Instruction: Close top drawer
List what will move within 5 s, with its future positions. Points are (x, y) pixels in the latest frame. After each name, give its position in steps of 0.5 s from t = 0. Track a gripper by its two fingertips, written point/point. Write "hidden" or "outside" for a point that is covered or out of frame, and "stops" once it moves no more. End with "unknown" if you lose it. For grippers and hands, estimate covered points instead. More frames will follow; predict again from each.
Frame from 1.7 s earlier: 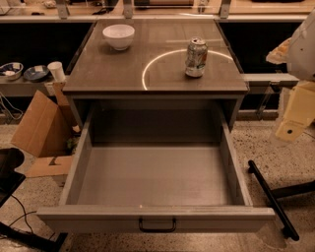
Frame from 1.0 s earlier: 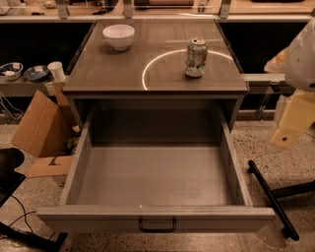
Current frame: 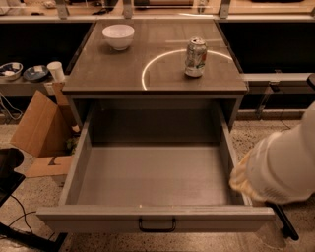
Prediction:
gray drawer with black handle: (156, 168) (156, 168) (156, 168) (156, 168) (156, 163) (156, 159) (156, 155) (156, 149) (156, 144) (156, 141) (156, 139)
robot gripper with tan fingers: (231, 181)/(232, 186) (225, 211)/(226, 217) (220, 242)/(220, 248) (221, 237)/(220, 243) (220, 225)/(219, 231) (216, 216)/(216, 222) (213, 208)/(213, 213) (204, 189)/(203, 195) (196, 177)/(196, 183) (192, 168)/(191, 173) (192, 162)/(191, 167)

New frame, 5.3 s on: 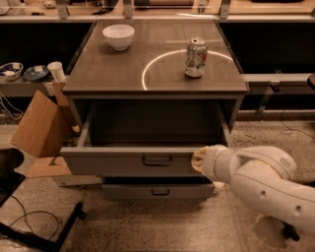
gray drawer with black handle: (156, 138) (156, 135) (156, 133) (156, 132) (156, 130) (156, 127) (157, 125) stops
robot gripper with tan fingers: (193, 157)/(193, 162) (195, 154)/(195, 159) (195, 150)/(195, 155) (195, 145)/(194, 151) (196, 142)/(195, 148) (195, 139)/(194, 145) (194, 136)/(193, 142) (193, 135)/(192, 141) (192, 135)/(191, 140) (192, 133)/(188, 147) (193, 132)/(187, 156)

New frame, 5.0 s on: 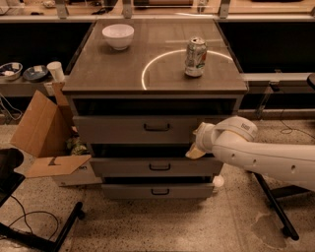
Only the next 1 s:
robot gripper with tan fingers: (193, 132)/(187, 156) (192, 137)/(189, 150) (191, 152)/(190, 158)

